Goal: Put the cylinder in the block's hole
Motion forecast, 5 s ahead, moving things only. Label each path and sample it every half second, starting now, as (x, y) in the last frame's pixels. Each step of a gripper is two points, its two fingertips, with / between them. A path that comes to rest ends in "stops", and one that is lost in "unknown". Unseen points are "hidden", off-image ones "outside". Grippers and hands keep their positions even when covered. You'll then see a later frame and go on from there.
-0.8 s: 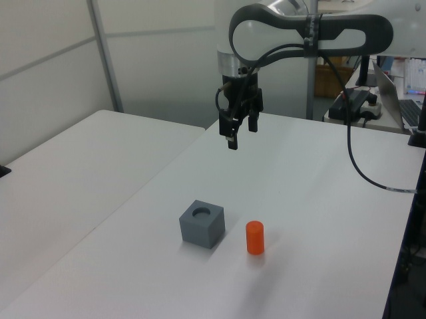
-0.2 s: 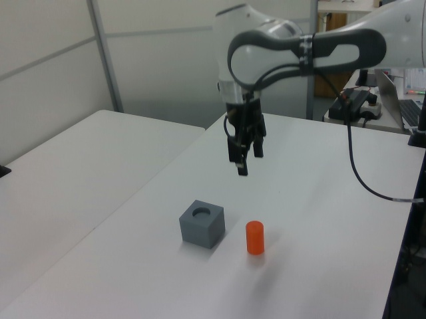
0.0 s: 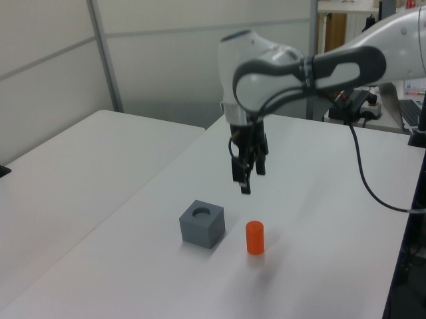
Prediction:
orange cylinder: (255, 238) (255, 238) (255, 238) (253, 231) (239, 199) (214, 181) (206, 197) (202, 201) (198, 201) (201, 203) (204, 205)
gripper: (261, 175)/(246, 192) (259, 211)/(247, 231) (261, 224)/(250, 245) (259, 231)/(253, 243) (245, 189)/(238, 199) (218, 177)/(207, 186) (212, 192)/(201, 201) (208, 196)/(197, 205) (203, 196)/(193, 206) (210, 199)/(200, 209) (214, 194)/(199, 210)

